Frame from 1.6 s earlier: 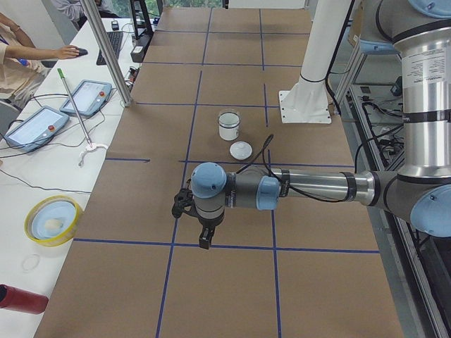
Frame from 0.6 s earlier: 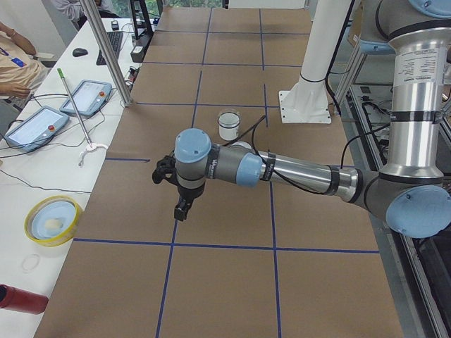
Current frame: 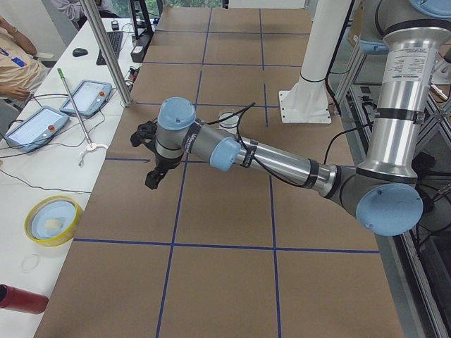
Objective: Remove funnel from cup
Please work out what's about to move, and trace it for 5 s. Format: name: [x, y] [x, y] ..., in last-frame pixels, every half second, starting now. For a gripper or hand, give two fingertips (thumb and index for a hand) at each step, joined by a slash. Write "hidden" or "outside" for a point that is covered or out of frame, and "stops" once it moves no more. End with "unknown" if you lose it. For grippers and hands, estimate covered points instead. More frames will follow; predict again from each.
clear funnel: [229, 118] [229, 118] [229, 118] [229, 118] [230, 117] [231, 116] [212, 110] [192, 103] [178, 110] [168, 125] [161, 134]
robot's left gripper: [155, 187]/[172, 168] [177, 150]/[187, 133] [206, 118]/[208, 103] [225, 114]/[225, 101] [230, 117]/[229, 106] [231, 111]/[231, 111] [224, 95]/[224, 94] [192, 89]/[192, 88] [163, 106]/[162, 105] [155, 123]/[155, 122] [159, 127]/[154, 121]

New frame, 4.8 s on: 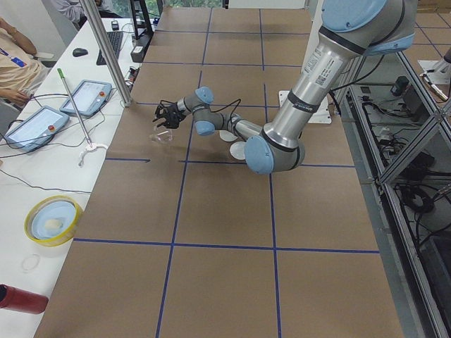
robot's left gripper: [158, 126]/[155, 123] [163, 121]/[155, 105] [185, 113]/[181, 95] [208, 114]/[207, 98] [228, 134]/[229, 118] [242, 148]/[243, 133] [241, 151]/[242, 138] [240, 151]/[241, 138] [241, 152]/[242, 140] [242, 151]/[243, 142] [242, 147]/[242, 142]

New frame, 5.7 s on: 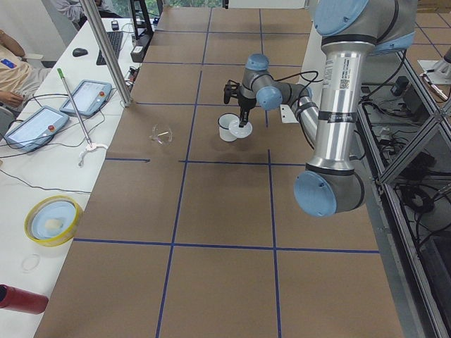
white round lid: [240, 128] [238, 114] [235, 114] [232, 116] [230, 117] stops
human hand on the left: outside outside outside [6, 35]/[2, 37] [6, 35]/[2, 38] [6, 36]/[2, 39] [6, 38]/[1, 40] [6, 44]/[1, 47] [6, 43]/[1, 46] outside outside
robot's left gripper: [241, 127]/[242, 122] [238, 112]/[239, 107] [237, 112]/[237, 108] [233, 114]/[233, 110] [230, 116]/[230, 112] [227, 118]/[228, 114] [228, 117]/[228, 112] [229, 117]/[230, 112] [230, 118]/[230, 114] [230, 119]/[230, 114] [229, 119]/[230, 110]

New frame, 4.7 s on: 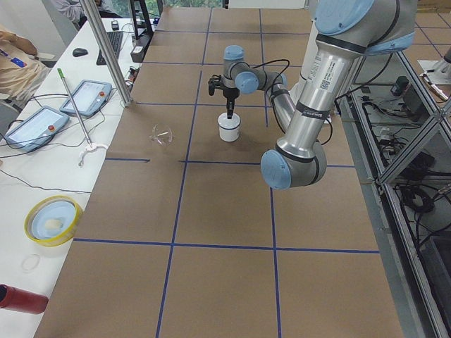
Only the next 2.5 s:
robot's left gripper: [230, 119]/[230, 113] [226, 119]/[229, 107] [199, 139]/[208, 124] [185, 208]/[197, 189] [197, 253]/[205, 228] [200, 258]/[207, 231]

